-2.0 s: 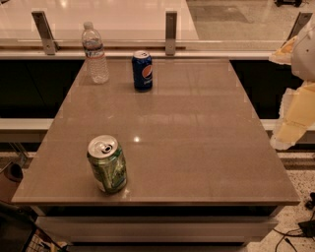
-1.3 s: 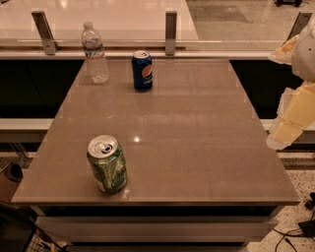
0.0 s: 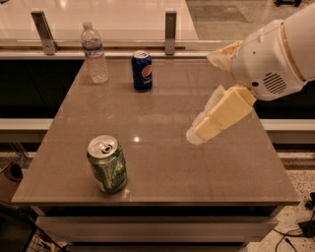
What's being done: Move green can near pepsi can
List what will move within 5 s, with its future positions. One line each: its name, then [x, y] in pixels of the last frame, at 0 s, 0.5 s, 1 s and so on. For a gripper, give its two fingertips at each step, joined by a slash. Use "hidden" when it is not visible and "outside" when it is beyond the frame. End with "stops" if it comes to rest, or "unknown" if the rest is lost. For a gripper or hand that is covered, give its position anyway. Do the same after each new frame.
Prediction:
robot gripper: [190, 138]/[209, 57] [150, 137]/[178, 63] [113, 140]/[149, 71] [116, 147]/[151, 77] [121, 164]/[157, 93] [124, 179]/[159, 109] [120, 183]/[153, 112] [112, 188]/[146, 115] [101, 193]/[139, 119] [89, 188]/[125, 124] [86, 182]/[117, 128]

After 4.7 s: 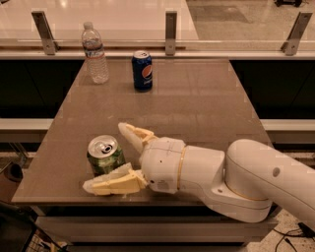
green can: [107, 164] [106, 164] [105, 164] [105, 164] [111, 159] [127, 150] [150, 137] [178, 122] [207, 104] [221, 85] [220, 70]
robot gripper: [86, 187]/[121, 125] [86, 180]/[115, 129] [86, 173]/[110, 133] [85, 169]/[106, 135] [92, 164]/[112, 131] [108, 155]/[128, 122] [132, 140]/[153, 110] [161, 121]/[184, 95] [193, 100]/[218, 80] [207, 78]/[232, 61] [207, 63]/[230, 48]

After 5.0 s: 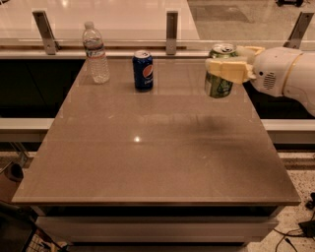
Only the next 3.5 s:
green can: [220, 70] [207, 67] [198, 66] [191, 68] [184, 72] [178, 76] [174, 77] [173, 77]
robot gripper: [207, 63]/[230, 48] [194, 60]/[215, 46] [186, 61]/[205, 46] [179, 62]/[197, 49] [172, 66]/[190, 54] [167, 70]/[184, 59] [163, 71]/[180, 60] [162, 71]/[178, 60]

